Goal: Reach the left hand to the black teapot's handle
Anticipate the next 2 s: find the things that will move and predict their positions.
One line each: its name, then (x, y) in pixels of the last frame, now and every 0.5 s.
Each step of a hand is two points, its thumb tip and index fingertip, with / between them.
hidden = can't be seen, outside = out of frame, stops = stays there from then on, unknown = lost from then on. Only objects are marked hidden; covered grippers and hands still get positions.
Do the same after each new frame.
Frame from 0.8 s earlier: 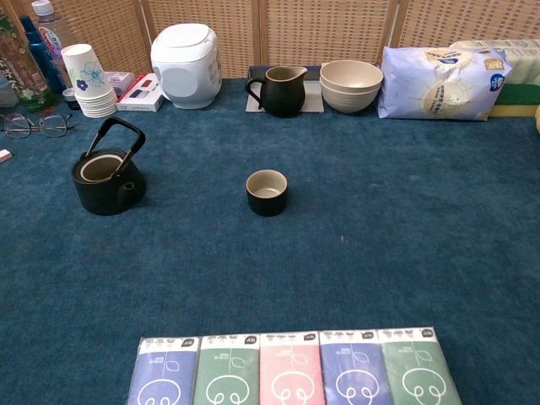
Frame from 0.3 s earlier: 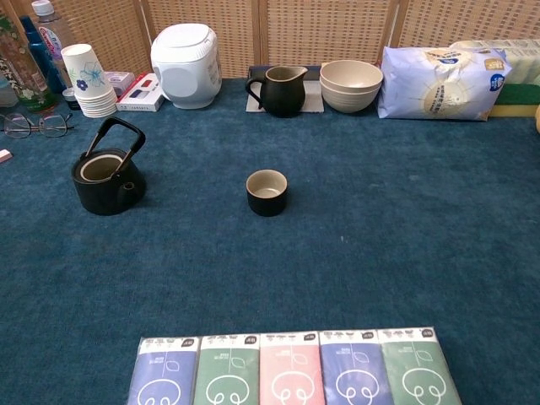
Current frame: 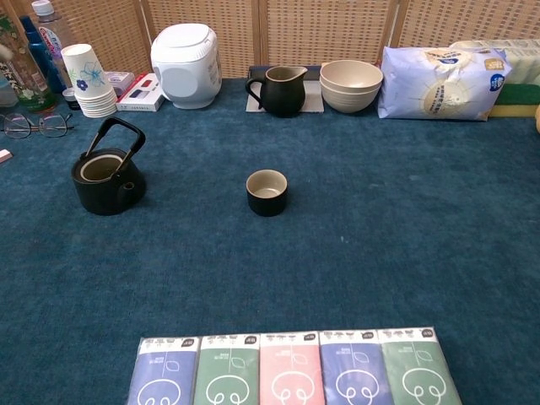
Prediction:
left robot hand: (0, 139)/(11, 56) (72, 135)/(125, 49) (104, 145)/(151, 70) (130, 154)/(166, 96) (128, 159)/(140, 138)

